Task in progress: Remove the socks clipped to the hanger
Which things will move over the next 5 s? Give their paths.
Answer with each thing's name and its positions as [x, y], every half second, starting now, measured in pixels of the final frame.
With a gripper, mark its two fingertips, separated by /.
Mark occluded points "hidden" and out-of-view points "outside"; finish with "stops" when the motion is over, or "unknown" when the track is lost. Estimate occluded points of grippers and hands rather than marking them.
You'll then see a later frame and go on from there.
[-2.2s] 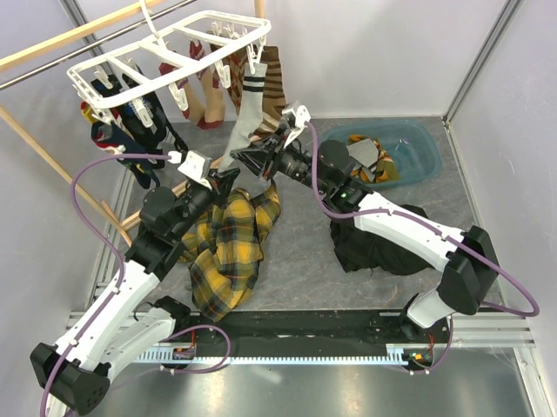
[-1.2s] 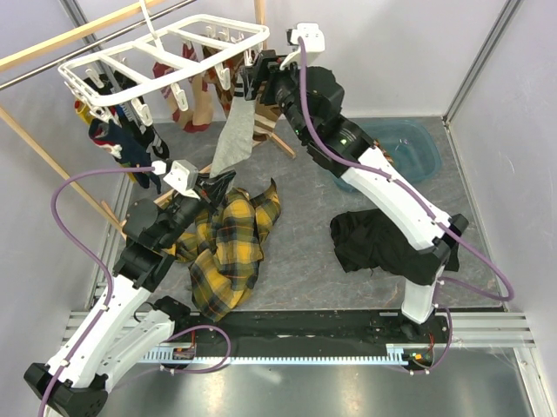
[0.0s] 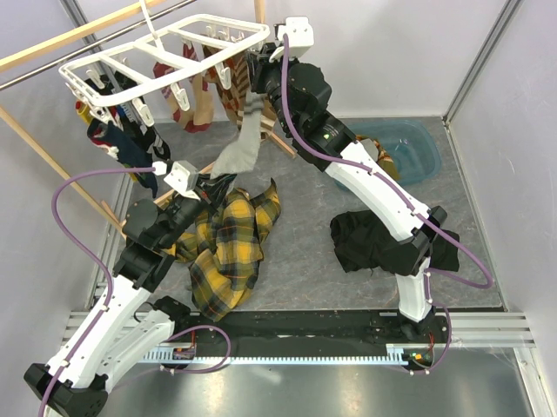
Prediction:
grey sock with black stripes: [244, 142] [223, 203] [235, 193] [246, 190] [260, 189] [343, 145] [392, 143] [400, 160] hidden [406, 161] [406, 161]
brown striped sock: [265, 96] [260, 100] [263, 91] [270, 91] [261, 97] [270, 89] [265, 93] [266, 92] [267, 87] [263, 93] [255, 88]
robot's left gripper: [234, 171]/[234, 171] [234, 172]/[234, 172] [237, 175]/[237, 175] [251, 186]/[251, 186] [244, 179]/[256, 193] [223, 167]/[249, 188] [220, 166]/[248, 185] stops
robot's right gripper: [251, 52]/[253, 52] [246, 63]/[260, 61] [279, 145]/[301, 126] [262, 203]/[272, 178] [262, 176]/[262, 176] [359, 124]/[359, 124] [402, 117]/[402, 117] [390, 135]/[408, 142] [331, 113]/[348, 112] [271, 117]/[286, 105] [258, 114]/[271, 102]

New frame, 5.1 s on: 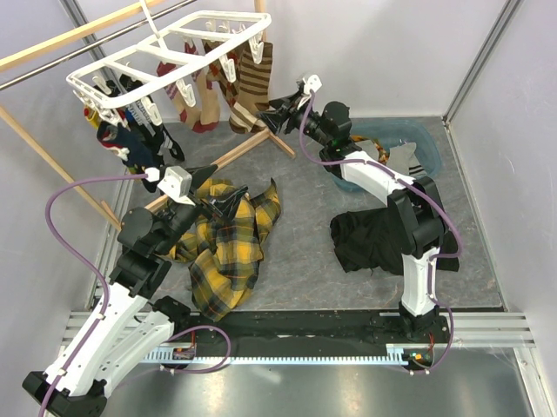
brown striped sock: [254, 88] [264, 91] [258, 101] [247, 119] [235, 126] [233, 129] [234, 134] [234, 137] [235, 137] [234, 139] [236, 155]
brown striped sock: [244, 87] [249, 88] [249, 91] [251, 92] [249, 99] [254, 102] [254, 107] [254, 112] stops
white clip hanger: [169, 58] [167, 58] [167, 59] [166, 59] [153, 60] stops
robot's left gripper: [218, 165]/[246, 184] [218, 165]/[246, 184] [219, 165]/[246, 183] [217, 164]/[245, 181] [216, 163]/[245, 178] [233, 167]/[241, 172] [235, 170]/[235, 170] [238, 173]/[238, 173] stops
robot's right gripper: [258, 114]/[270, 103] [262, 104]/[267, 99] [259, 109]/[259, 109] [239, 132]/[239, 132] [223, 150]/[223, 150] [223, 150]/[223, 150] [226, 142]/[241, 134] [250, 91]/[275, 87] [247, 66]/[273, 65] [241, 67]/[262, 66] [250, 60]/[250, 60]

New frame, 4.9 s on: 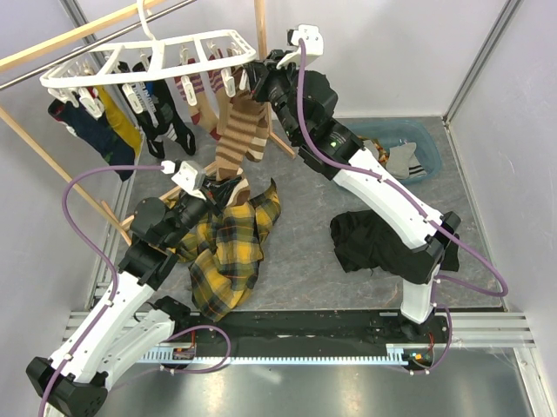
brown striped sock: [236, 146] [236, 178] [244, 198] [257, 208] [258, 208] [298, 177] [371, 144] [378, 159] stops
brown striped sock: [258, 113] [254, 106] [252, 96] [250, 92] [254, 85] [247, 80] [247, 80] [241, 73] [243, 76] [239, 75] [244, 78]
white clip hanger: [150, 60] [156, 60] [167, 59] [170, 59] [171, 58] [171, 57] stops
robot's left gripper: [239, 175]/[239, 175] [240, 175]/[240, 175] [254, 187]/[254, 187] [266, 200]/[266, 200] [266, 201]/[266, 202] [252, 180]/[270, 206] [241, 173]/[263, 195] [237, 170]/[261, 192] [206, 165]/[237, 173] [174, 170]/[209, 168] [164, 177]/[198, 171]
robot's right gripper: [250, 61]/[250, 61] [250, 78]/[267, 78] [285, 181]/[304, 159] [265, 219]/[276, 191] [260, 204]/[260, 204] [310, 164]/[310, 164] [390, 142]/[390, 142] [389, 145]/[404, 150] [326, 115]/[342, 115] [266, 89]/[285, 83] [241, 90]/[263, 85]

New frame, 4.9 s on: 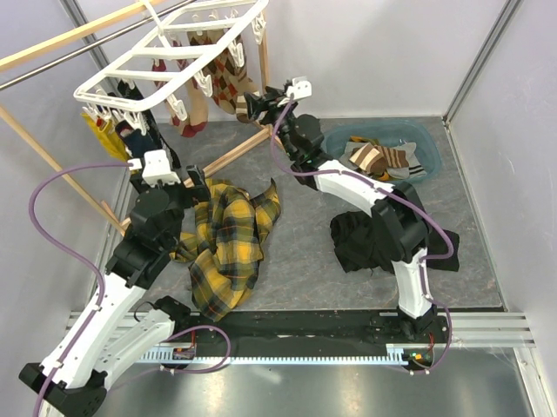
brown striped sock: [245, 78] [241, 78] [247, 93] [251, 90] [238, 117] [226, 122] [227, 128] [234, 132] [236, 134] stops
white clip hanger: [171, 53] [169, 57] [162, 61] [179, 56] [154, 60] [146, 61] stops
robot's left gripper: [166, 176]/[200, 171] [162, 180]/[195, 176] [181, 190]/[211, 195] [200, 188]/[229, 195] [202, 170]/[232, 177] [219, 159]/[245, 167] [232, 163]/[232, 163] [242, 171]/[242, 171] [246, 174]/[246, 174] stops
robot's right gripper: [247, 91]/[267, 87] [230, 80]/[253, 77] [248, 96]/[248, 96] [246, 82]/[246, 82] [228, 111]/[228, 111] [216, 126]/[216, 126] [222, 128]/[233, 123] [285, 51]/[304, 50] [254, 65]/[273, 62] [244, 64]/[262, 60] [241, 66]/[260, 61]

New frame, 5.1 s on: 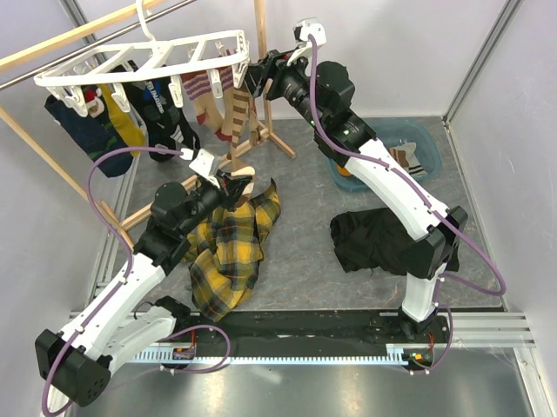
brown striped sock: [239, 136] [240, 136] [241, 137] [241, 178] [240, 197] [244, 196] [255, 215] [257, 217] [260, 205] [365, 139] [356, 149]
white clip hanger: [144, 61] [144, 61] [144, 61] [147, 60] [146, 61] [147, 58] [151, 59] [151, 60] [153, 59] stops
robot's left gripper: [250, 175]/[250, 175] [250, 175]/[250, 175] [250, 175]/[250, 175] [251, 174]/[251, 174] [250, 175]/[250, 175] [252, 185]/[252, 185] [265, 207]/[265, 207] [267, 213]/[267, 213] [261, 198]/[271, 222] [250, 188]/[265, 210] [249, 187]/[265, 208]
robot's right gripper: [239, 67]/[259, 62] [236, 67]/[257, 62] [233, 65]/[252, 61] [240, 62]/[240, 62] [239, 63]/[249, 62] [268, 128]/[295, 115] [276, 213]/[291, 184] [260, 229]/[269, 201] [274, 199]/[274, 199] [366, 135]/[366, 135] [382, 127]/[382, 127]

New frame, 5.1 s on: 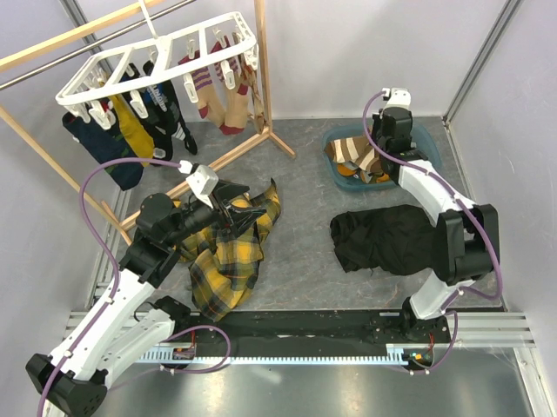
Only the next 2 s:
brown striped sock: [355, 150] [367, 154] stops
robot's right gripper: [381, 130]/[381, 130] [391, 135]/[412, 139] [367, 139]/[397, 145] [372, 182]/[400, 182] [370, 186]/[397, 185]

